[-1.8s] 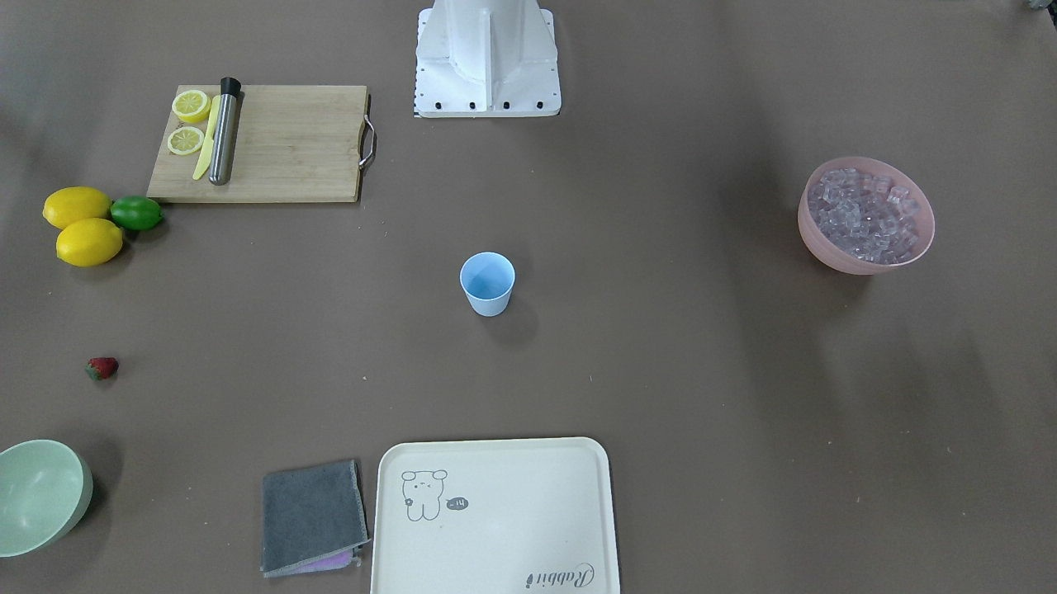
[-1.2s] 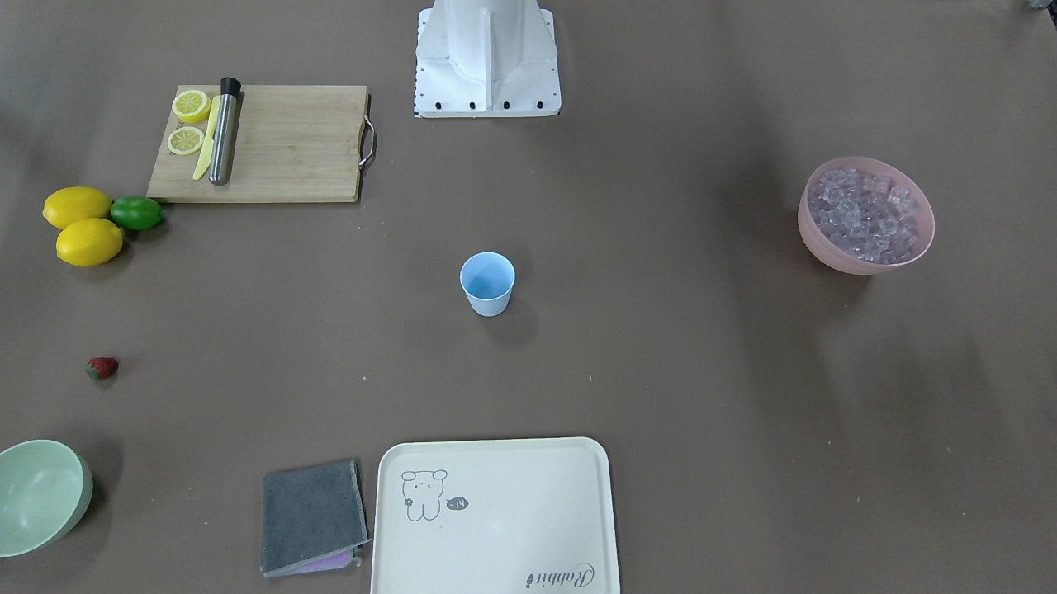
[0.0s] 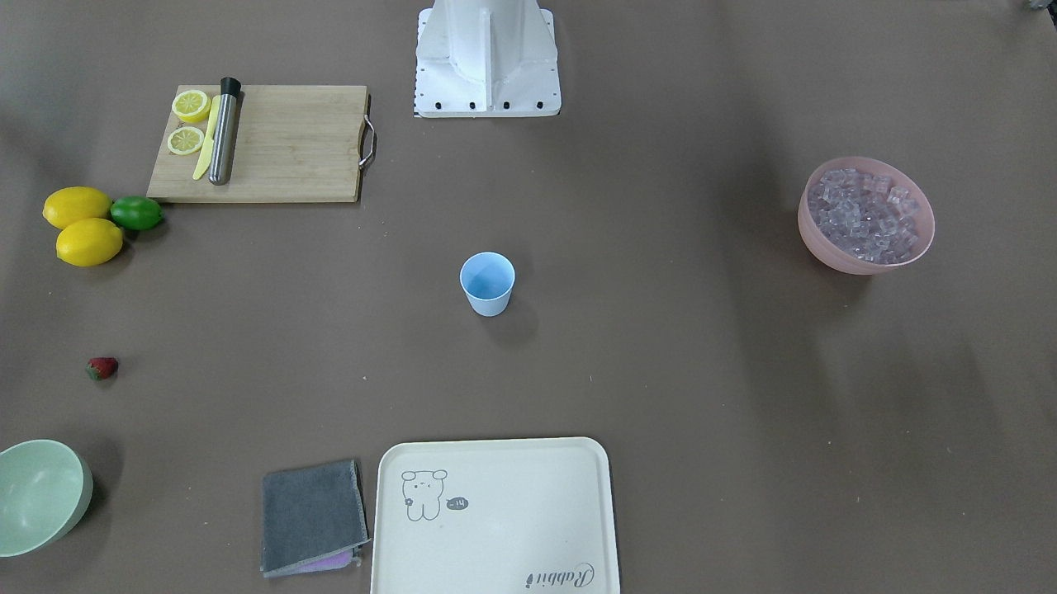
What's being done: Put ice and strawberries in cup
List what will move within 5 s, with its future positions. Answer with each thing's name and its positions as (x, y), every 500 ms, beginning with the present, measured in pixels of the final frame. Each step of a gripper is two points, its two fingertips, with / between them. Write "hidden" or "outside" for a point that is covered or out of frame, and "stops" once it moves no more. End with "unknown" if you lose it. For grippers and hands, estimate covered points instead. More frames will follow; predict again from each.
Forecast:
robot's left gripper: outside outside outside outside/(1052, 233) (1010, 255)/(951, 239) (953, 235)/(894, 227) (910, 232)/(853, 221) (881, 229)/(831, 218) (880, 224)/(833, 213) (873, 223)/(828, 212) (868, 224)/(828, 214)

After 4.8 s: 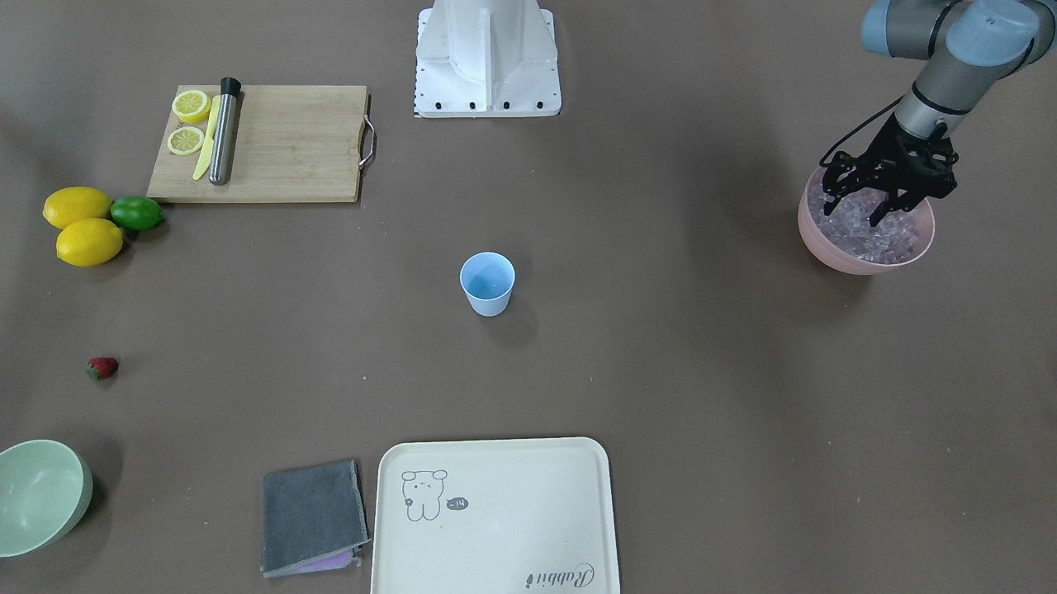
clear ice cube: (847, 218) (846, 219) (846, 220) (845, 225) (844, 231) (831, 237) (705, 246) (593, 254) (533, 253) (491, 254) (492, 261)
robot's left gripper: (871, 224)/(828, 213) (864, 225)/(828, 216) (856, 227)/(830, 220) (857, 225)/(831, 217) (872, 224)/(846, 214) (842, 250)/(816, 237) (691, 262)/(666, 248) (569, 269)/(543, 257) (515, 270)/(489, 259) (497, 264)/(471, 253) (501, 269)/(475, 259)

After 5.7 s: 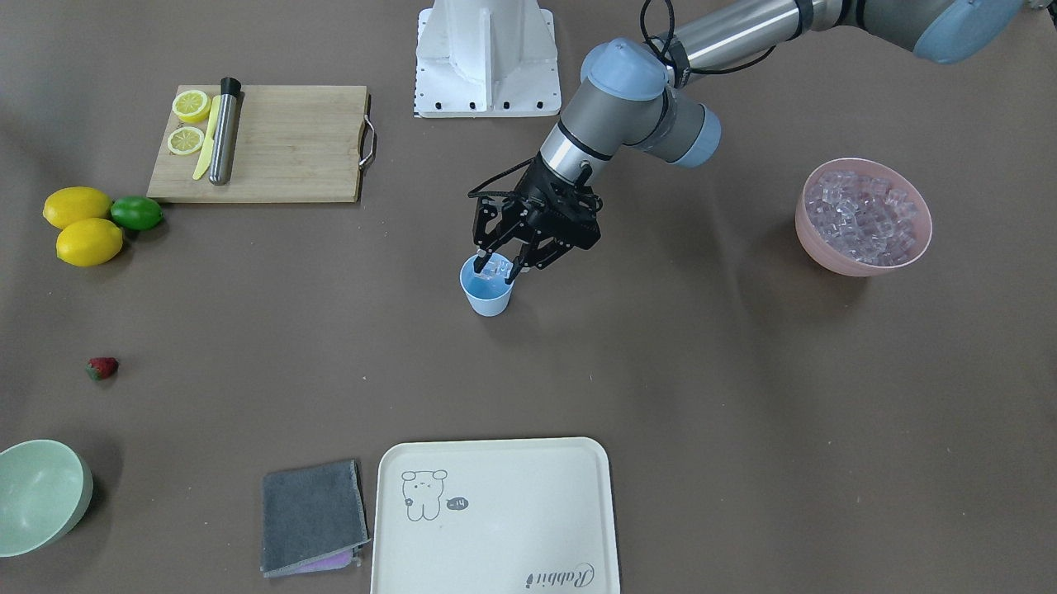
clear ice cube: (494, 271) (489, 290) stops
robot's left gripper: (504, 279)/(477, 269) (517, 276)/(463, 255) (556, 271)/(502, 254) (668, 253)/(609, 240) (793, 250)/(732, 237) (888, 252)/(828, 237) (914, 238)/(858, 223) (899, 231)/(851, 217) (876, 228)/(836, 215) (865, 224)/(826, 210) (870, 219)/(831, 205)

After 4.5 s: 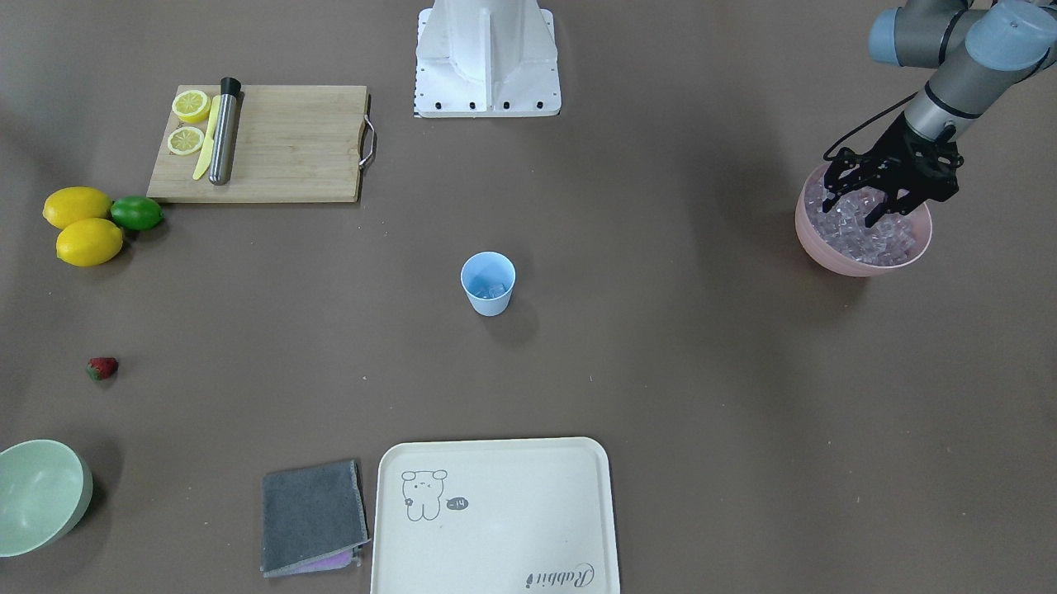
clear ice cube: (844, 208) (844, 208) (844, 208) (842, 208) (840, 208) (804, 214) (751, 225) (693, 235) (615, 246) (537, 256) (510, 264)
robot's left gripper: (865, 225)/(826, 210) (870, 219)/(831, 205) (859, 215)/(826, 203) (851, 214)/(829, 206) (845, 210)/(831, 205) (845, 210)/(831, 203) (802, 236)/(788, 228) (689, 233)/(676, 225) (564, 249)/(549, 242) (515, 258)/(500, 251) (501, 261)/(486, 255)

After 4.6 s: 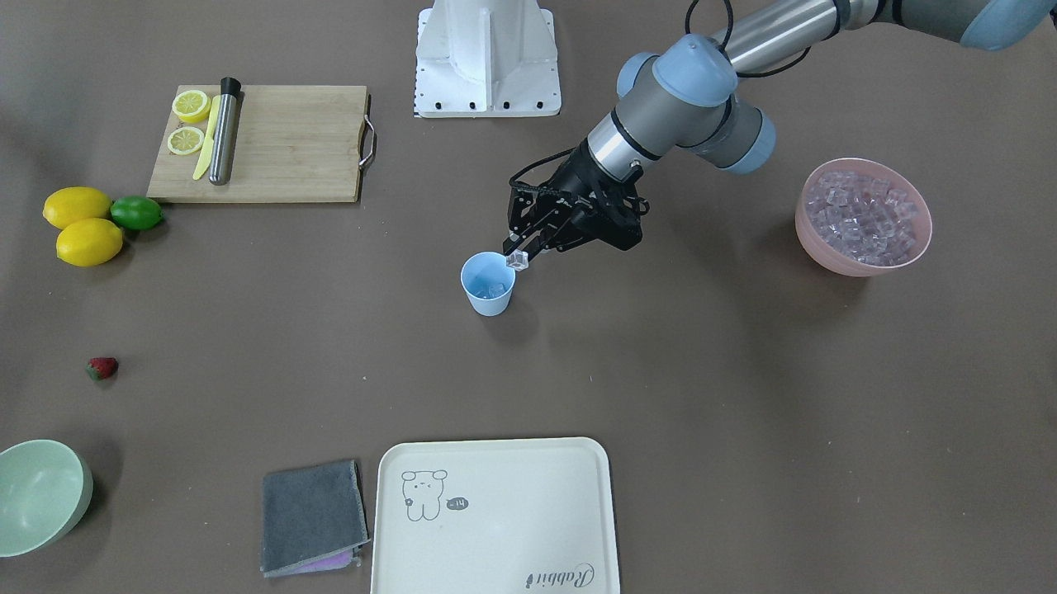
clear ice cube: (517, 259) (508, 266) (498, 272) (489, 279) (490, 283) stops
robot's left gripper: (509, 256)/(494, 250) (499, 264)/(484, 257) (483, 266)/(467, 259) (493, 276)/(477, 270) (500, 280)/(483, 273) (524, 276)/(471, 252) (654, 270)/(599, 251) (911, 272)/(851, 249) outside/(1046, 227) outside outside
robot's right gripper: outside outside outside outside outside outside outside outside (84, 308)/(16, 302) (121, 346)/(55, 343) (116, 364)/(52, 361)

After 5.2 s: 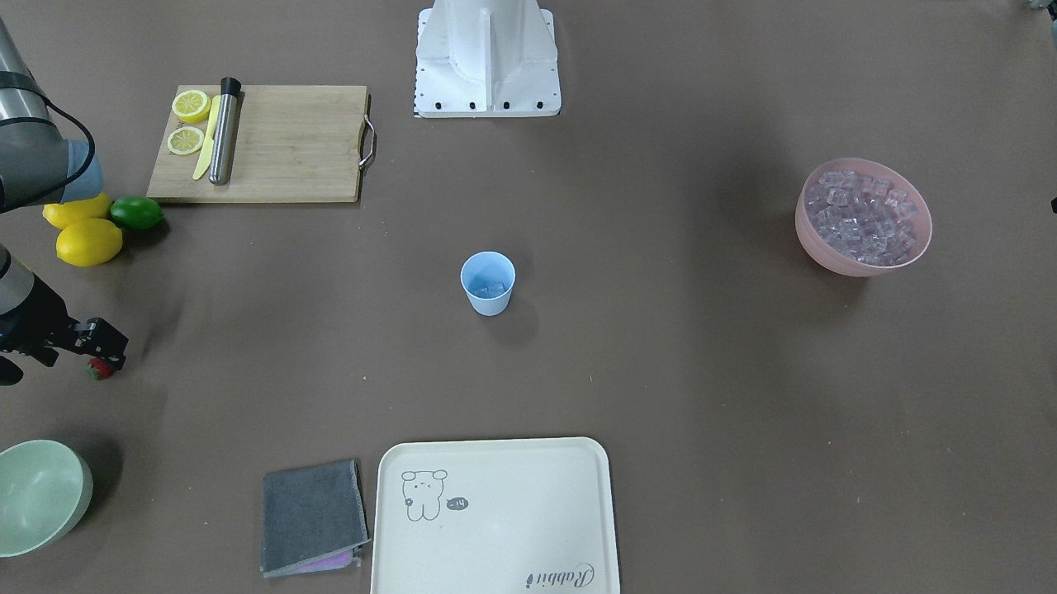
red strawberry: (102, 368) (102, 368) (107, 368) (158, 366) (209, 364) (269, 357) (415, 304) (464, 289) (480, 286) (496, 284) (499, 285)
robot's right gripper: (118, 366)/(55, 362) (126, 365)/(68, 361) (125, 366)/(75, 362) (120, 367)/(98, 366) (169, 374)/(147, 373) (306, 350)/(285, 353) (443, 302)/(421, 304) (493, 272)/(472, 274) (502, 263)/(481, 265) (519, 252)/(462, 258) (443, 262)/(381, 255)

